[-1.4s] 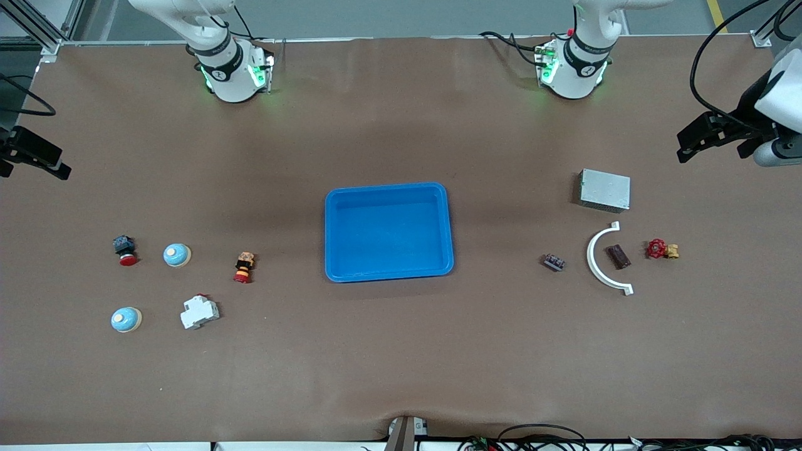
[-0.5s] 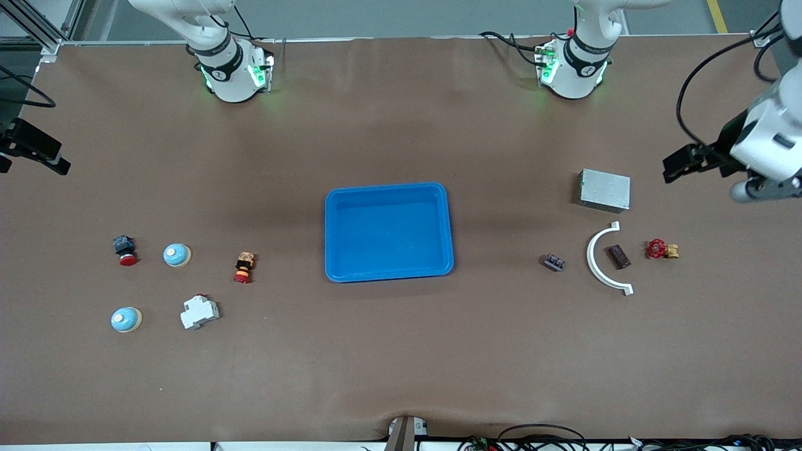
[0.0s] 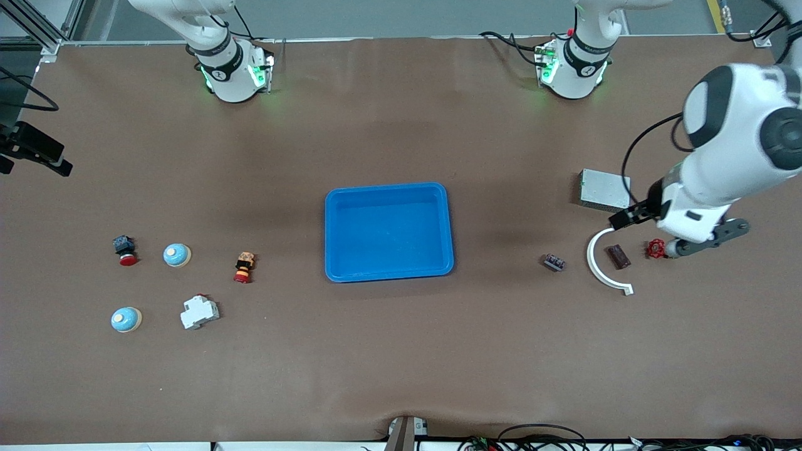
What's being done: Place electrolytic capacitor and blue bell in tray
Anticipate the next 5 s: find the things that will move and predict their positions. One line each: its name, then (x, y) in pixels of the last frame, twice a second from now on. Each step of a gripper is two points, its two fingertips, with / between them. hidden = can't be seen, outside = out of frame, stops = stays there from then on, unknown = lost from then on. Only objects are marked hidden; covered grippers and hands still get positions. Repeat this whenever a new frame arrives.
dark cylindrical electrolytic capacitor: (553, 262) (553, 262) (553, 262) (553, 262) hidden hidden hidden hidden (421, 229) stops
robot's left gripper: (615, 226)/(655, 211) (560, 249)/(586, 229) (544, 261)/(563, 239) (547, 267)/(562, 247) (551, 267)/(557, 258) (503, 261)/(510, 251) (448, 246)/(454, 235) (420, 226)/(425, 216) (424, 238)/(435, 212) (489, 264)/(504, 232) (571, 279)/(592, 249)
robot's right gripper: (14, 169)/(68, 171) (9, 168)/(64, 170) (4, 165)/(58, 168) (15, 169)/(68, 172) (28, 182)/(79, 185) (111, 216)/(151, 217) (128, 220)/(163, 220) (150, 235)/(183, 236) (161, 248)/(192, 248) (158, 254)/(190, 254) (162, 256)/(192, 257)

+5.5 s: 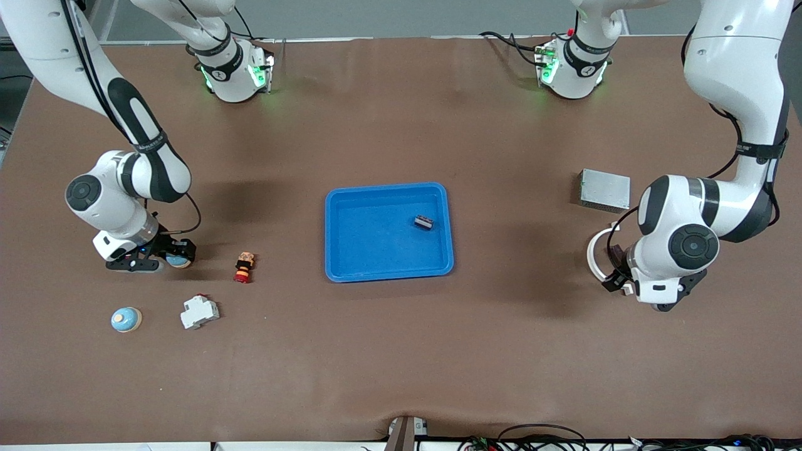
dark brown electrolytic capacitor: (618, 256) (618, 256) (618, 256) (618, 256) hidden hidden hidden hidden hidden (425, 254) (425, 254)
light blue bell: (178, 256) (210, 230) (262, 214) (314, 210) (335, 204) (344, 208) (353, 212) (360, 215) stops
robot's left gripper: (611, 280)/(636, 255) (612, 268)/(634, 250) (606, 263)/(626, 249) (618, 262)/(626, 255) (596, 266)/(604, 258) (535, 268)/(542, 259) (465, 268)/(470, 258) (422, 260)/(424, 250) (421, 259)/(423, 247) (427, 278)/(436, 246) (497, 280)/(525, 251)
robot's right gripper: (169, 257)/(191, 258) (200, 230)/(223, 235) (253, 211)/(275, 219) (305, 206)/(325, 216) (327, 199)/(346, 209) (345, 204)/(363, 215) (352, 209)/(370, 220) (349, 212)/(372, 227) (325, 222)/(355, 239) (223, 264)/(260, 267) (125, 284)/(162, 273)

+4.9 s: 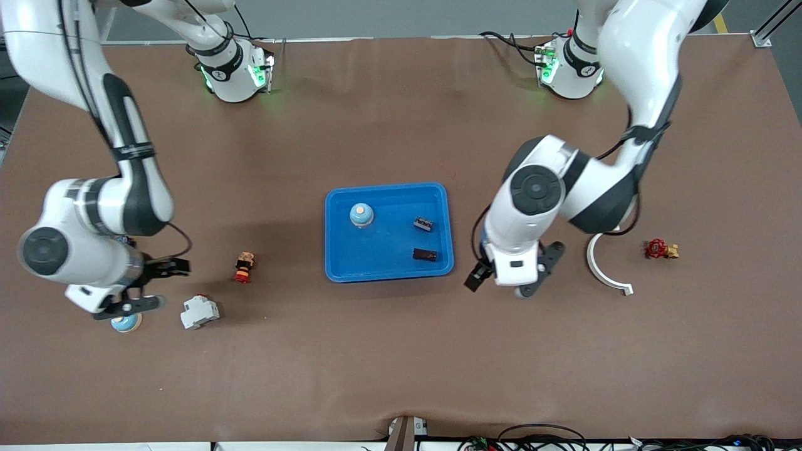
light blue bell: (125, 319) (125, 319) (125, 319) (125, 319) (125, 319) (125, 319) (127, 316) (136, 306) (192, 293) (273, 276) (320, 260)
robot's left gripper: (476, 283)/(500, 254) (576, 256)/(613, 231) (651, 218)/(703, 204) (693, 176)/(747, 164) (704, 158)/(758, 146) (702, 155)/(759, 149) (704, 152)/(761, 146) (703, 149)/(760, 143) (711, 147)/(769, 140) (708, 159)/(765, 152) (704, 163)/(760, 156)
robot's right gripper: (144, 281)/(182, 272) (93, 294)/(131, 279) (105, 316)/(138, 300) (110, 329)/(143, 312) (112, 329)/(145, 312) (108, 327)/(141, 310) (119, 325)/(140, 311) (119, 308)/(142, 298) (181, 286)/(209, 285) (270, 269)/(293, 275) (313, 251)/(335, 260)

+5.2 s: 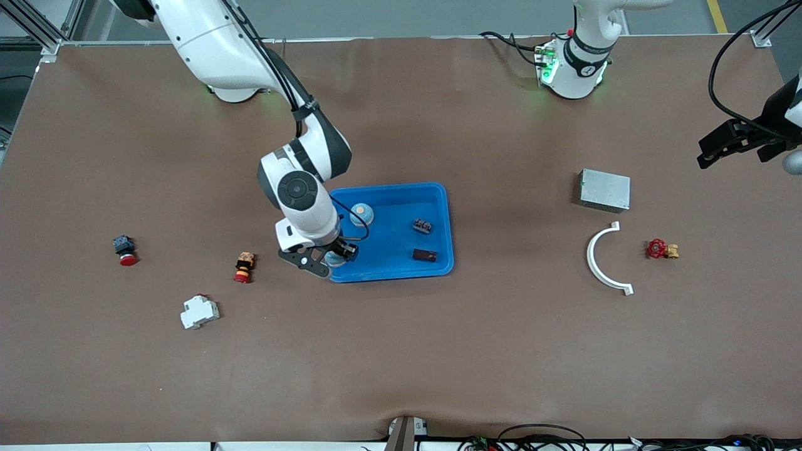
light blue bell: (336, 256) (350, 257) (357, 258) stops
robot's left gripper: (702, 164)/(758, 158) (693, 165)/(747, 159) stops
robot's right gripper: (327, 248)/(347, 258) (343, 250)/(363, 261) (350, 252)/(370, 262) (348, 251)/(370, 264) (340, 254)/(368, 273) (249, 276)/(289, 280) (121, 274)/(168, 269) (39, 228)/(89, 228) (20, 181)/(71, 181) (14, 161)/(66, 162) (14, 160)/(66, 161)

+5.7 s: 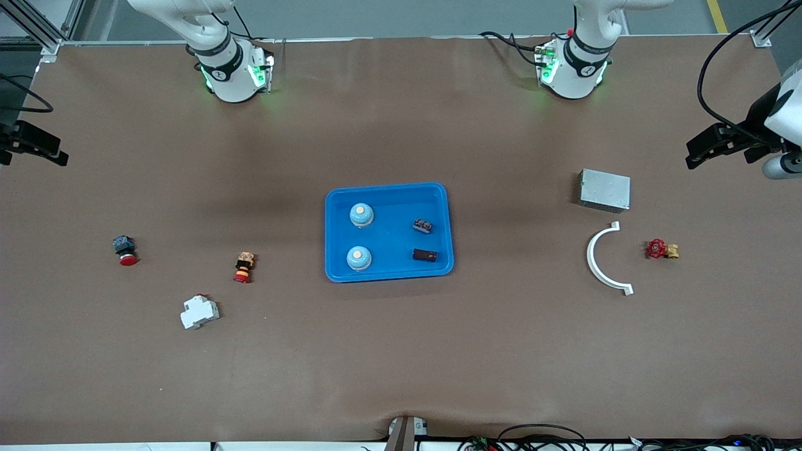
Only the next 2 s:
robot's left gripper: (690, 165)/(744, 159) (691, 165)/(745, 159) (691, 165)/(745, 159) (706, 167)/(760, 159) (701, 168)/(754, 161)

